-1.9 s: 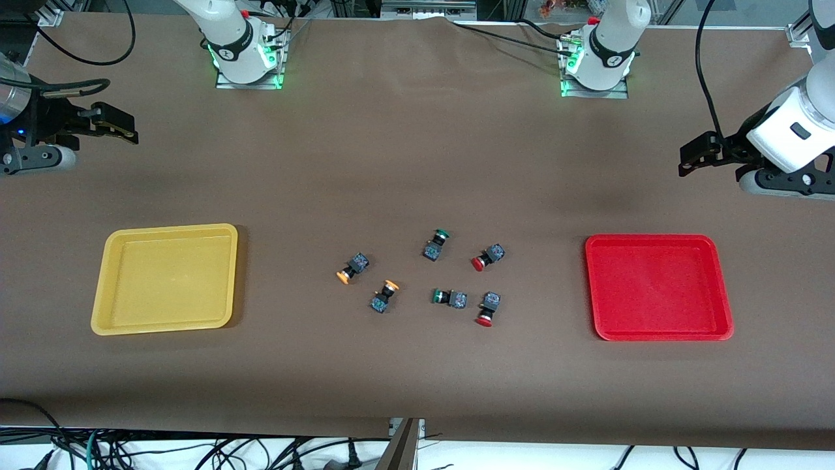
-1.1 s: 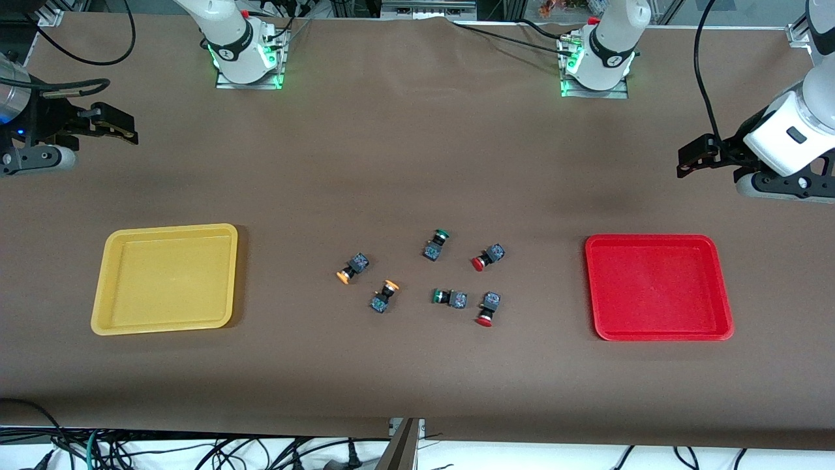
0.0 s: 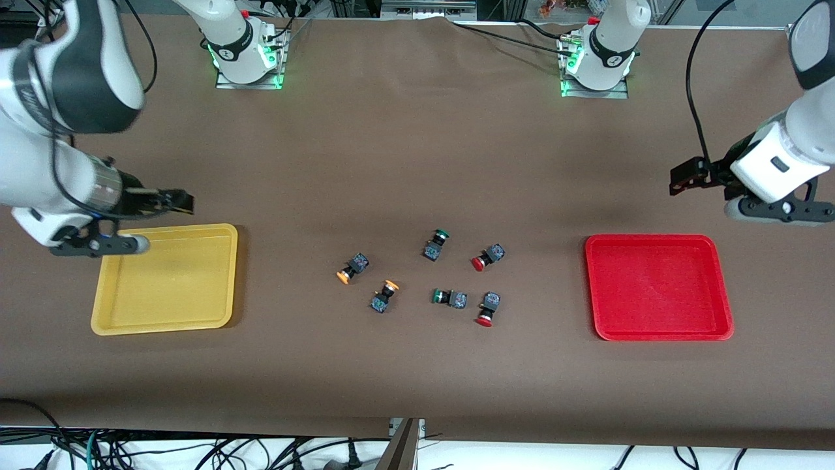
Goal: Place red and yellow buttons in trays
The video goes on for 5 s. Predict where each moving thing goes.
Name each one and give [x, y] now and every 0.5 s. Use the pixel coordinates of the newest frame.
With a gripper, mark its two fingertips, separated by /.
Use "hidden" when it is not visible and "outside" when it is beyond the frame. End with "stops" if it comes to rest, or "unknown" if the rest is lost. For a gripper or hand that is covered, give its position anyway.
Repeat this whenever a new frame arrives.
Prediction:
yellow push button: [352, 268] [352, 268] [352, 268] [352, 268] [350, 269] [327, 272] [280, 277] [233, 281] [192, 280] [153, 277] [138, 275]
robot's left gripper: [672, 191]/[722, 195] [649, 230]/[694, 234] [610, 248]/[651, 253] [595, 239]/[632, 258] [569, 228]/[595, 262] [519, 221]/[539, 255] [492, 235]/[510, 266] [484, 241]/[501, 269] [487, 250]/[496, 263] [528, 251]/[538, 263] [614, 252]/[629, 259]
robot's right gripper: [142, 211]/[189, 210] [229, 243]/[269, 252] [309, 251]/[342, 267] [335, 258]/[365, 276] [341, 258]/[370, 274] [348, 263]/[364, 271] [330, 276]/[345, 283] [247, 280]/[265, 283] [152, 281]/[172, 280] [124, 276]/[142, 273] [134, 274]/[151, 271]

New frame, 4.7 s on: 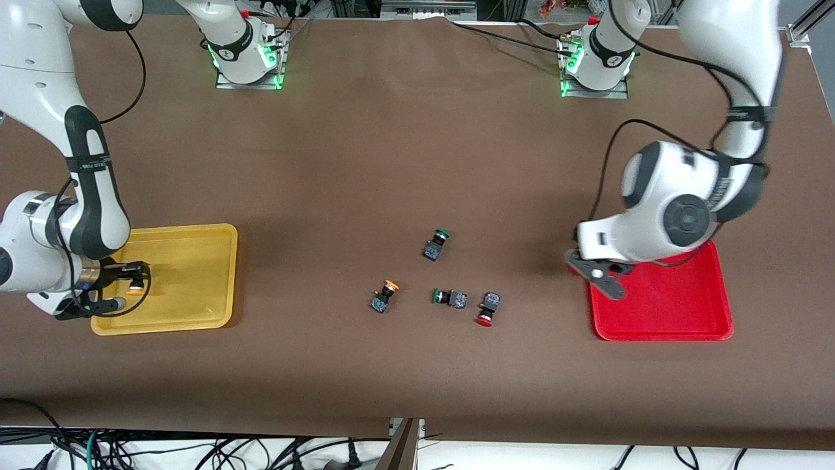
yellow push button: [384, 296] [384, 296] [384, 296] [384, 296] [384, 296] [384, 296] [384, 296] [382, 297] [380, 299] [334, 298] [247, 288]
robot's left gripper: [581, 248]/[595, 259] [622, 261]/[638, 265] [616, 277]/[630, 277] [612, 278]/[639, 277] [624, 279]/[661, 279] [618, 265]/[657, 272] [570, 257]/[608, 269] [519, 267]/[555, 278] [486, 276]/[521, 283] [477, 296]/[511, 301] [480, 303]/[508, 307]
robot's right gripper: [129, 275]/[146, 272] [133, 275]/[152, 271] [123, 289]/[160, 279] [201, 289]/[238, 287] [283, 284]/[316, 295] [336, 295]/[367, 309] [362, 299]/[393, 312] [366, 300]/[392, 310] [366, 307]/[380, 313] [320, 308]/[336, 312] [229, 302]/[247, 301]

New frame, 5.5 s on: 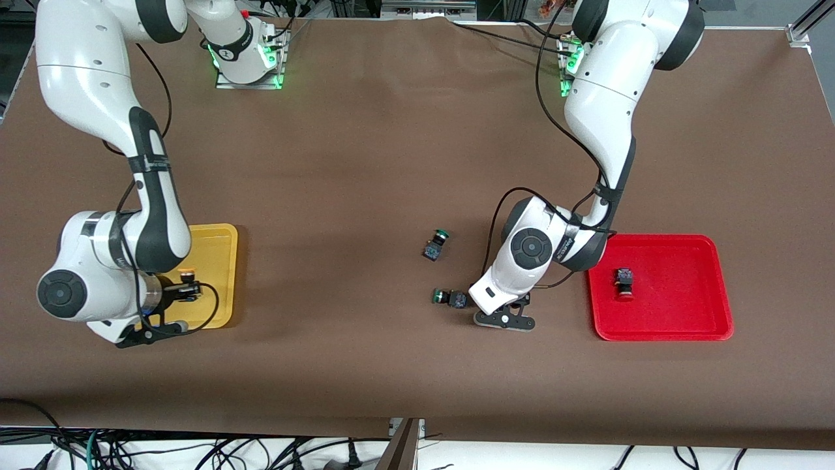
red push button: hidden [612, 298] [625, 295] [650, 290] stops
robot's left gripper: [483, 304]/[498, 306] [542, 303]/[559, 304] [649, 293]/[666, 294] [647, 288]/[663, 288] [642, 282]/[664, 283] [668, 274]/[708, 277] [683, 236]/[728, 240] [683, 184]/[733, 188] [686, 175]/[737, 178] [689, 175]/[741, 178] [692, 172]/[745, 176]
robot's right gripper: [180, 296]/[196, 293] [175, 294]/[191, 290] [176, 289]/[193, 285] [138, 286]/[177, 277] [105, 267]/[149, 256] [74, 229]/[123, 220] [72, 179]/[123, 168] [51, 158]/[105, 147] stops

